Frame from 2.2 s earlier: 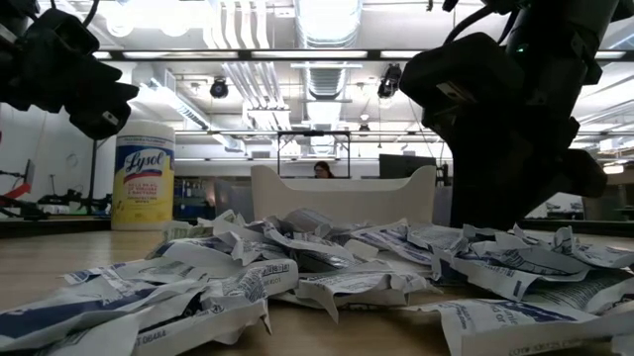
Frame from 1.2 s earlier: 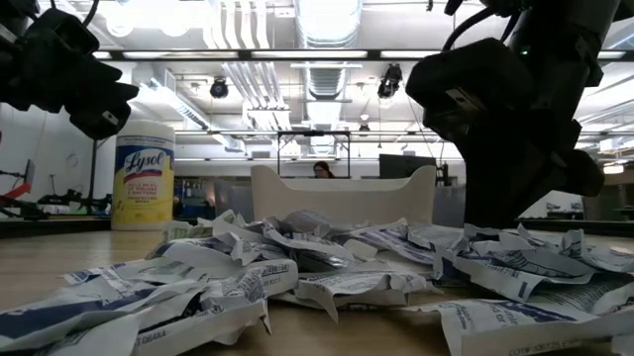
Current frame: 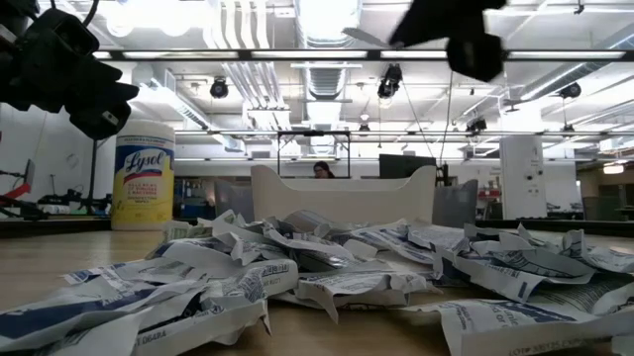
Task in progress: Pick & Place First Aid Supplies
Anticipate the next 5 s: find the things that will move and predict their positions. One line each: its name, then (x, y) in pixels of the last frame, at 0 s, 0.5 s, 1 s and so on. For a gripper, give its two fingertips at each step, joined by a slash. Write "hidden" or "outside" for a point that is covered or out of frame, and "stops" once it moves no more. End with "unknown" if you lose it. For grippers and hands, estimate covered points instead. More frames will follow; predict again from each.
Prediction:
small white packet: (369, 39) (368, 76) (369, 102) (363, 117) hidden hidden hidden hidden hidden hidden hidden
robot's right gripper: (384, 46)/(384, 46) (367, 81)/(368, 81) (382, 104)/(382, 104) (368, 119)/(368, 119) (350, 156)/(350, 156) (348, 186)/(348, 186) (351, 201)/(351, 201) (349, 196)/(352, 197) (358, 78)/(359, 83) outside/(450, 6) (462, 53)/(462, 62)

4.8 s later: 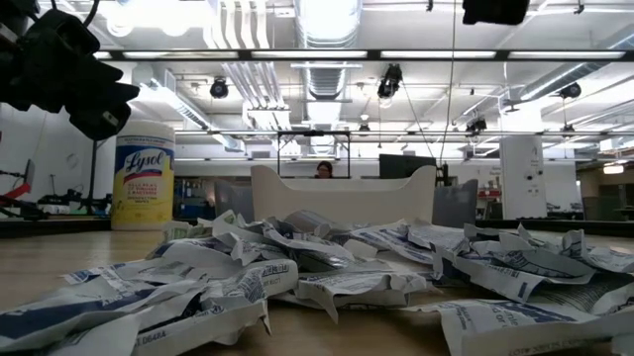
white plastic bin: (344, 208) (344, 208) (344, 208) (343, 208) (340, 208) (335, 208) stops
robot's right gripper: (466, 16)/(466, 26) (462, 118)/(461, 127) (451, 197)/(447, 202) (441, 223)/(438, 224) (446, 238)/(443, 236) (444, 249)/(442, 247) (442, 258)/(442, 256) (446, 258)/(446, 258) (470, 205)/(470, 205) (389, 72)/(389, 72) (363, 88)/(363, 88)

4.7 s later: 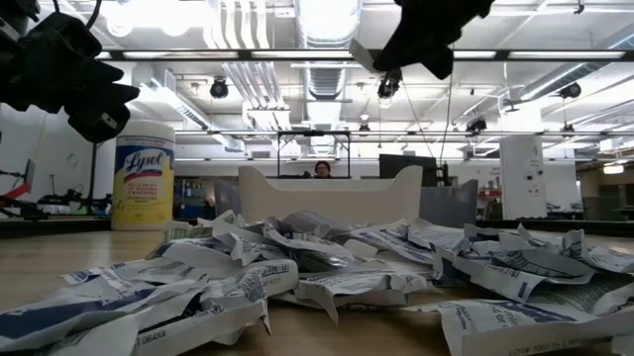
robot's right gripper: (373, 71)/(373, 71) (355, 106)/(355, 106) (353, 165)/(353, 165) (352, 194)/(352, 194) (350, 199)/(350, 199) (354, 201)/(354, 201) (359, 87)/(359, 91) outside outside (438, 51)/(436, 62) (444, 164)/(442, 169)

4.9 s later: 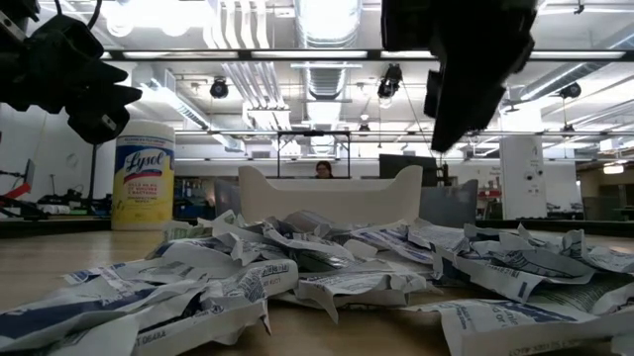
robot's right gripper: (440, 148)/(438, 154) (441, 212)/(440, 214) (457, 232)/(455, 234) (440, 226)/(438, 230) (441, 262)/(439, 262) (436, 258)/(436, 258) (437, 255)/(436, 256) (436, 246)/(436, 246) (439, 225)/(439, 225) (478, 235)/(478, 235) (480, 236)/(480, 236)

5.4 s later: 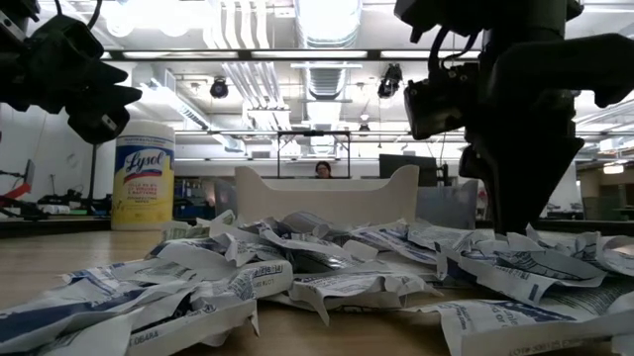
robot's right gripper: (510, 249)/(506, 250) (508, 241)/(503, 243) (485, 216)/(480, 219) (460, 229)/(452, 231) (455, 250)/(446, 249) (462, 253)/(452, 252) (470, 253)/(460, 253) (462, 224)/(451, 227) (485, 251)/(472, 251) (486, 251)/(471, 250) (479, 263)/(470, 262)

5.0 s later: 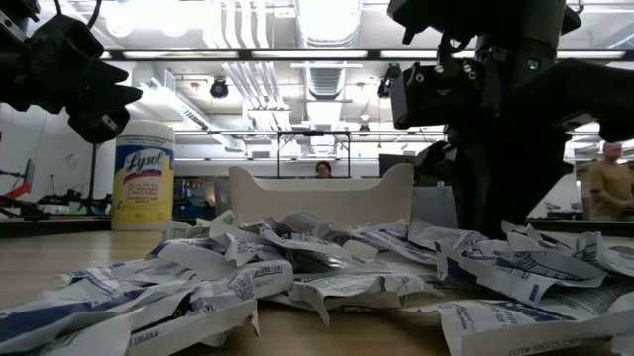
white paper-wrapped bandage: hidden hidden hidden hidden hidden (324, 60) (330, 86) (336, 111) (344, 162) hidden hidden
robot's right gripper: (479, 263)/(470, 262) (476, 263)/(476, 263) (471, 255)/(471, 255) (455, 227)/(455, 227) (404, 171)/(404, 171) (316, 45)/(316, 45) (328, 79)/(328, 79) (342, 115)/(342, 115) (346, 165)/(346, 165) (348, 191)/(348, 191) (349, 192)/(347, 191)

